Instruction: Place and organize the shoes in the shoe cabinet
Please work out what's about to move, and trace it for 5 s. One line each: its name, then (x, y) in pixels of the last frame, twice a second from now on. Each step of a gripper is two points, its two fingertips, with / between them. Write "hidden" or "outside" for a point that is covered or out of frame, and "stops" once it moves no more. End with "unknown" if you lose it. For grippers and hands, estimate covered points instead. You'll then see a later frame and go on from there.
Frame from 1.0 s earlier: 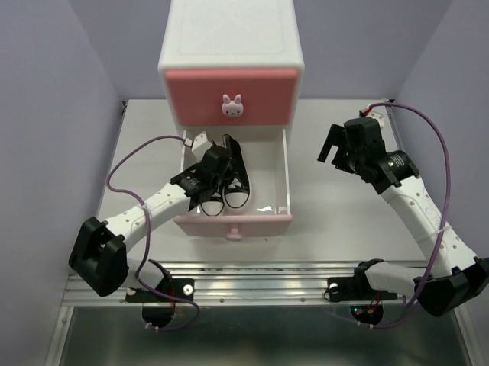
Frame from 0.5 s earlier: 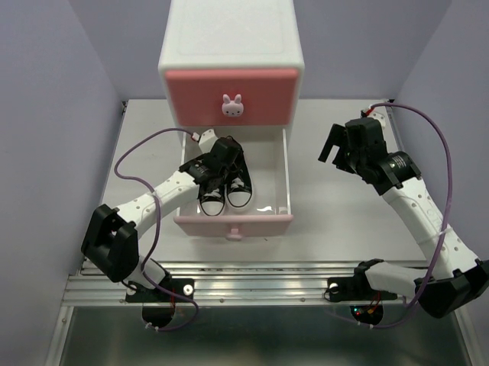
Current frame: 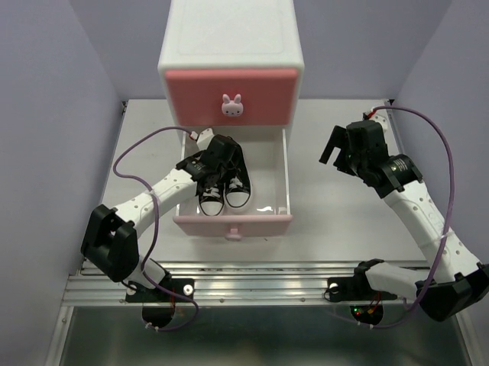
robot's left gripper: (232, 171)/(233, 171) (225, 175)/(238, 169) (217, 174)/(241, 165) (211, 155)/(237, 148) (207, 146)/(233, 142) (232, 161)/(259, 163) (249, 190)/(276, 197) (223, 245)/(249, 253) (220, 261)/(248, 262) (225, 261)/(253, 256) (217, 248)/(243, 242)
robot's right gripper: (324, 154)/(352, 165) (325, 155)/(353, 165) (324, 154)/(352, 165) (319, 143)/(346, 152) (301, 88)/(328, 86) (262, 46)/(287, 36) (252, 50)/(278, 36) (253, 51)/(280, 37) (253, 51)/(280, 37) (252, 52)/(278, 37) (253, 55)/(279, 39)

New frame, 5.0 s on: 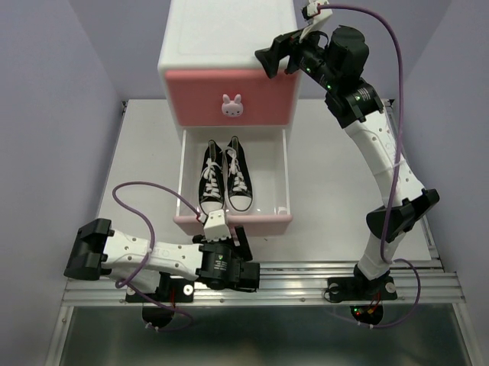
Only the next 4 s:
light pink drawer: (234, 183) (231, 180) (228, 179) (229, 170) (231, 157) (232, 144) (234, 140) stops
robot's left gripper: (217, 248)/(243, 242) (218, 240)/(239, 235) (215, 232)/(238, 226) (223, 225)/(240, 221) (220, 200)/(238, 195) (222, 157)/(238, 153) (221, 146)/(244, 142) (168, 118)/(197, 103) (122, 159)/(142, 137)
robot's right gripper: (253, 55)/(279, 39) (252, 55)/(277, 39) (252, 57)/(277, 40) (253, 57)/(277, 40) (253, 56)/(278, 40) (252, 55)/(277, 40) (257, 53)/(283, 39) (269, 35)/(298, 33) (355, 85)/(382, 99)

